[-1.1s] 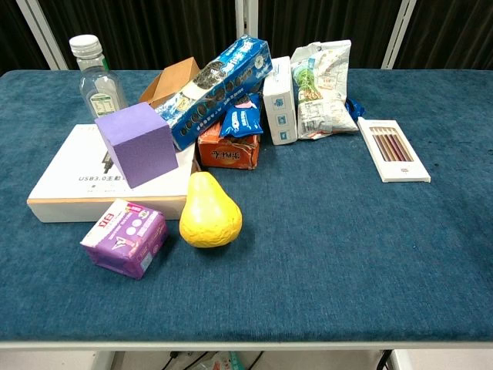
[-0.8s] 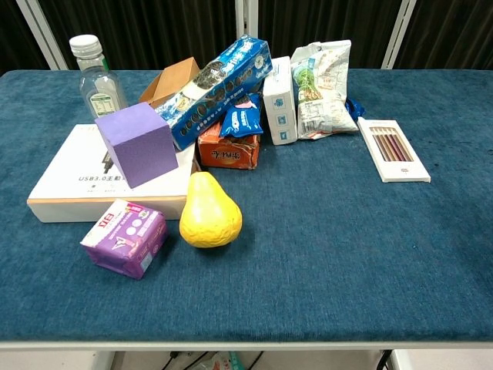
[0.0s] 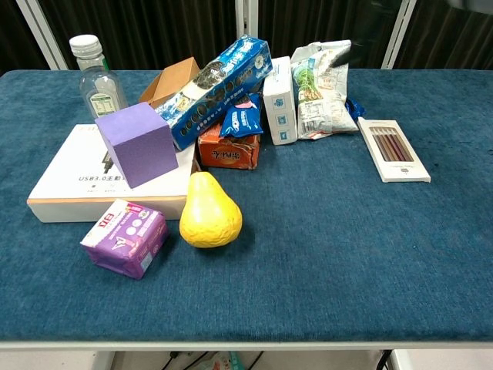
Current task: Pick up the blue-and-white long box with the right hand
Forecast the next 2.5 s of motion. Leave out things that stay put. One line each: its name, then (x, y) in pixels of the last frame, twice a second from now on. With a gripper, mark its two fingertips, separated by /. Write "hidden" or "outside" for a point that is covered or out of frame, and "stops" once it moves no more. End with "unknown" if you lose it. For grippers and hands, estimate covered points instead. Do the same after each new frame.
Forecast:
long blue-and-white cookie box: (215, 91) (215, 91) (215, 91) (216, 92) (220, 72) (356, 2)
black robot gripper: (333, 66)/(291, 4) (240, 82)/(171, 12) (241, 103)/(178, 44) (236, 110)/(200, 75) (227, 86)/(206, 46) outside

